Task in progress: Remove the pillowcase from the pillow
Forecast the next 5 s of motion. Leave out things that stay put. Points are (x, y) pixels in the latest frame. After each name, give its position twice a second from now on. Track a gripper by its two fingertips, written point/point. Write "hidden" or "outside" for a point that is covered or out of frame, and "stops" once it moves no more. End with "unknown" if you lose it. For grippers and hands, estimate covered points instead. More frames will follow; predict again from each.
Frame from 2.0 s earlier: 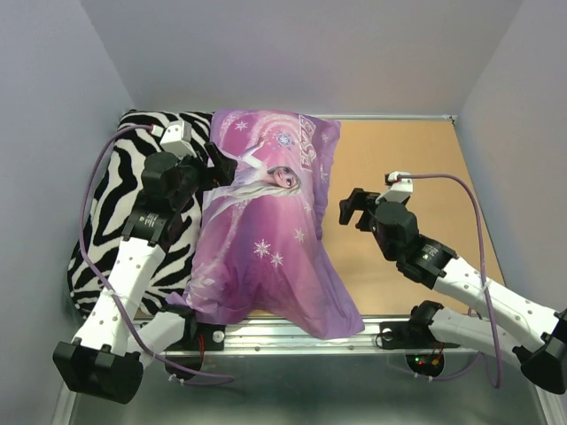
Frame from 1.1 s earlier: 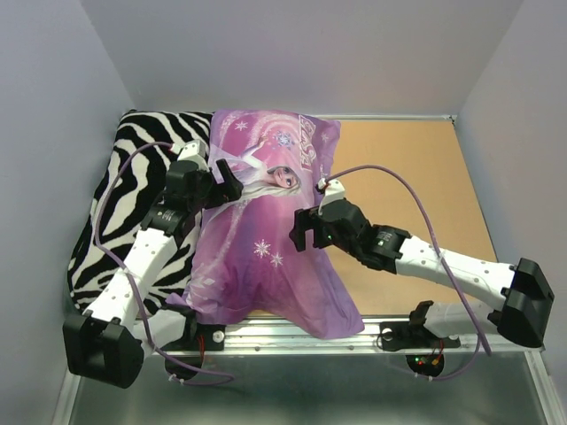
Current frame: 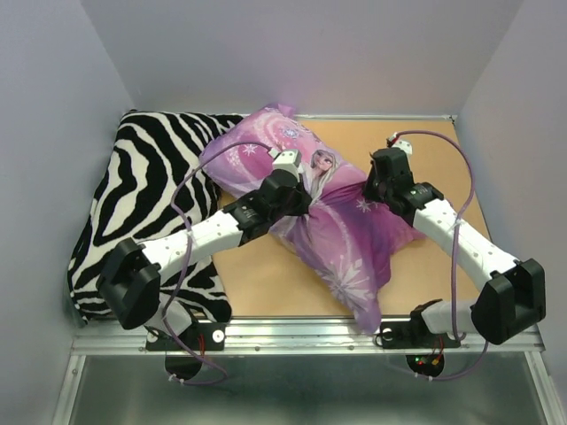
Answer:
purple and pink pillowcase: (315, 202) (356, 205) (366, 209) (367, 210) (368, 211) (363, 209) (349, 207) (340, 204) (342, 197) (347, 200) (347, 202)
robot's left gripper: (311, 200)/(311, 200) (358, 193)/(358, 193) (347, 184)/(358, 183) (278, 144)/(298, 135) (282, 159)/(299, 151) (288, 157)/(288, 157) (317, 171)/(317, 171) (301, 156)/(301, 156) (301, 140)/(310, 135) (298, 137)/(314, 131) (270, 137)/(292, 129)
robot's right gripper: (364, 185)/(367, 186) (354, 161)/(380, 167) (354, 191)/(382, 195) (335, 210)/(366, 209) (329, 222)/(362, 217) (360, 206)/(360, 206) (399, 160)/(399, 160) (360, 149)/(360, 149) (341, 120)/(369, 126) (339, 119)/(369, 123) (290, 181)/(321, 175)

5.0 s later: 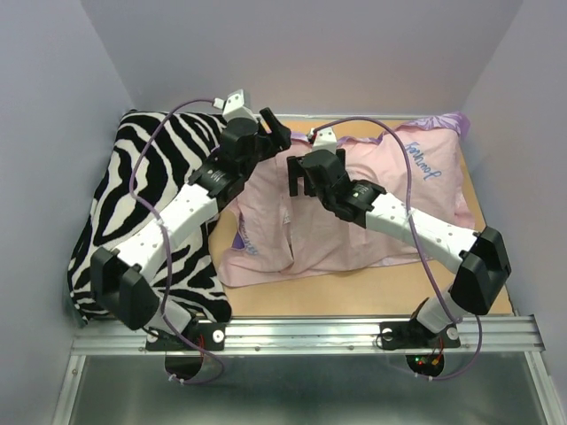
purple and pink pillowcase: (347, 202) (346, 201) (345, 200) (344, 199) (344, 199) (354, 196) (383, 185) (384, 188) (384, 189) (381, 186) (370, 179)
robot's left gripper: (267, 139)/(289, 131) (264, 196)/(286, 191) (275, 200)/(285, 198) (264, 201)/(264, 201) (261, 201)/(261, 201) (257, 199)/(257, 199) (258, 214)/(258, 214) (272, 229)/(272, 229) (274, 222)/(274, 222) (281, 214)/(282, 214) (276, 204)/(293, 202)
robot's right gripper: (290, 180)/(321, 175) (294, 173)/(325, 168) (295, 169)/(326, 166) (301, 164)/(331, 161) (284, 179)/(316, 170) (306, 180)/(306, 180) (359, 169)/(359, 169) (321, 180)/(349, 177) (311, 219)/(341, 207) (318, 211)/(318, 211) (297, 186)/(298, 186)

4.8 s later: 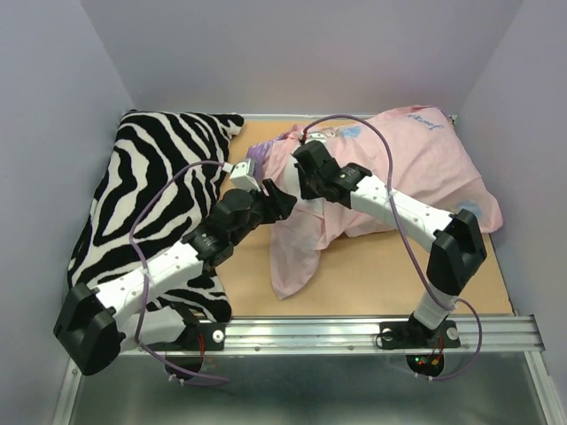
purple and pink pillowcase: (373, 181) (368, 177) (361, 172) (355, 167) (359, 171) (369, 193) (369, 193) (369, 193) (371, 193) (364, 190) (361, 189)
white pillow: (374, 173) (370, 170) (364, 167) (357, 163) (360, 169) (368, 189) (368, 189) (368, 189) (370, 187) (365, 186) (359, 185)
robot's left gripper: (279, 200)/(296, 198) (270, 228)/(287, 227) (281, 236)/(281, 236) (274, 242)/(274, 242) (265, 224)/(265, 224) (258, 205)/(267, 201) (255, 199)/(272, 195) (263, 169)/(284, 167) (275, 170)/(275, 170) (249, 170)/(249, 170) (264, 169)/(264, 169)
robot's right gripper: (301, 190)/(301, 190) (297, 180)/(298, 180) (296, 176)/(297, 176) (311, 136)/(312, 136) (328, 174)/(329, 174) (338, 201)/(338, 201) (337, 200)/(337, 200) (337, 200)/(337, 200) (337, 201)/(338, 201) (365, 170)/(366, 170) (388, 159)/(389, 159)

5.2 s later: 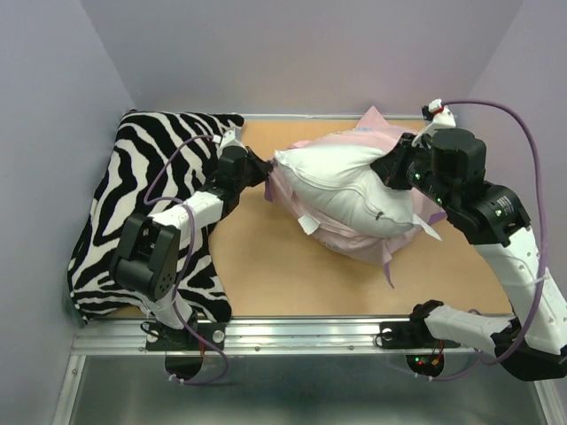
purple and pink pillowcase: (361, 189) (368, 186) (376, 183) (378, 180) (372, 176) (366, 172) (363, 174) (364, 174) (366, 173) (356, 177) (334, 184)
white pillow: (356, 184) (352, 180) (351, 178) (347, 174) (343, 171) (342, 166) (340, 167) (336, 165) (319, 156) (294, 142) (279, 144)
robot's left gripper: (270, 167)/(270, 166) (233, 150)/(249, 138) (273, 194)/(292, 182) (276, 206)/(293, 194) (279, 198)/(296, 185) (278, 171)/(278, 171) (270, 174)/(271, 174) (269, 175)/(270, 175) (247, 148)/(248, 148) (222, 124)/(223, 123) (208, 118)/(210, 117)
robot's right gripper: (374, 160)/(374, 160) (334, 170)/(335, 170) (298, 176)/(299, 176) (291, 167)/(292, 167) (285, 161)/(285, 161) (275, 146)/(298, 147) (336, 154)/(364, 157) (348, 170)/(366, 173) (403, 155)/(403, 155) (408, 154)/(408, 154) (382, 150)/(401, 160)

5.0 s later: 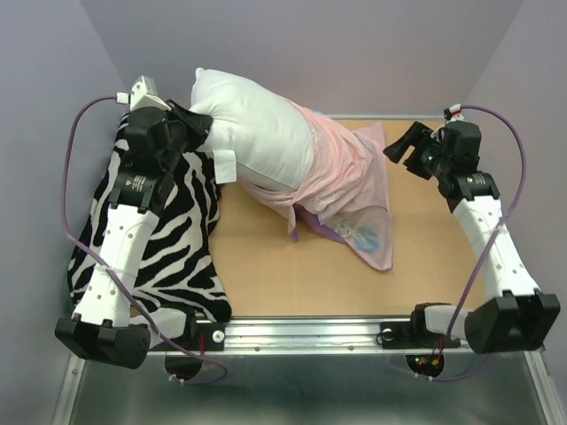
purple and pink pillowcase: (334, 184) (344, 186) (358, 182) (361, 178) (358, 178) (349, 182) (351, 188) (353, 190) (354, 194) (358, 205) (371, 215)
white pillow: (279, 144) (298, 134) (312, 132) (317, 129) (316, 126) (321, 122) (330, 116) (331, 118) (335, 114) (341, 105) (332, 115)
robot's left gripper: (209, 118)/(210, 117) (248, 101)/(249, 100) (270, 106)/(272, 106) (281, 107)/(283, 107) (273, 97)/(287, 93) (186, 93)/(201, 79) (258, 134)/(273, 125) (257, 124)/(268, 117) (280, 114)/(280, 113) (296, 149)/(296, 149) (306, 179)/(308, 178)
robot's right gripper: (382, 150)/(401, 160) (293, 183)/(319, 176) (274, 154)/(308, 132) (264, 146)/(297, 122) (284, 117)/(284, 117) (315, 94)/(316, 94) (330, 79)/(331, 79) (339, 82)/(340, 82) (339, 80)/(340, 80) (352, 67)/(353, 67) (351, 79)/(352, 79)

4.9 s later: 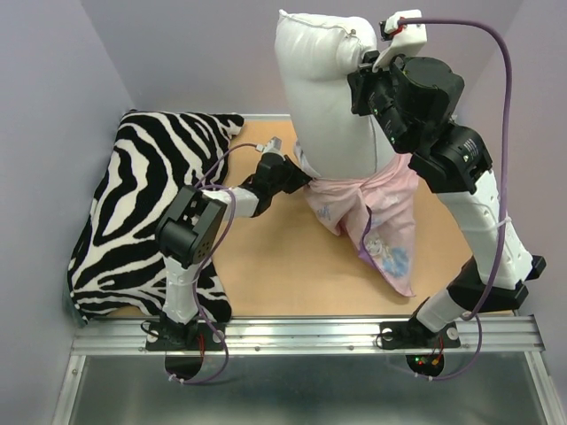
purple and pink pillowcase: (371, 212) (370, 223) (375, 214) (382, 200) (389, 185) (381, 184) (367, 186) (347, 183) (340, 180) (351, 180) (346, 176)
white pillow: (337, 108) (320, 134) (311, 155) (317, 161) (323, 167) (315, 165) (299, 158) (279, 152) (274, 146) (286, 138) (265, 128)
robot's left gripper: (310, 178)/(310, 178) (274, 158)/(286, 152) (213, 141)/(235, 127) (239, 179)/(251, 162) (253, 169)/(261, 150) (257, 160)/(257, 160) (232, 146)/(232, 146) (196, 126)/(196, 126) (196, 120)/(196, 120) (207, 96)/(207, 96) (190, 84)/(190, 84)
robot's right gripper: (353, 70)/(353, 70) (341, 101)/(342, 101) (288, 167)/(289, 167) (279, 169)/(280, 169) (265, 181)/(266, 181) (254, 194)/(273, 184) (382, 146)/(412, 158) (376, 189)/(402, 201) (372, 200)/(372, 200) (399, 195)/(399, 195) (419, 204)/(419, 204)

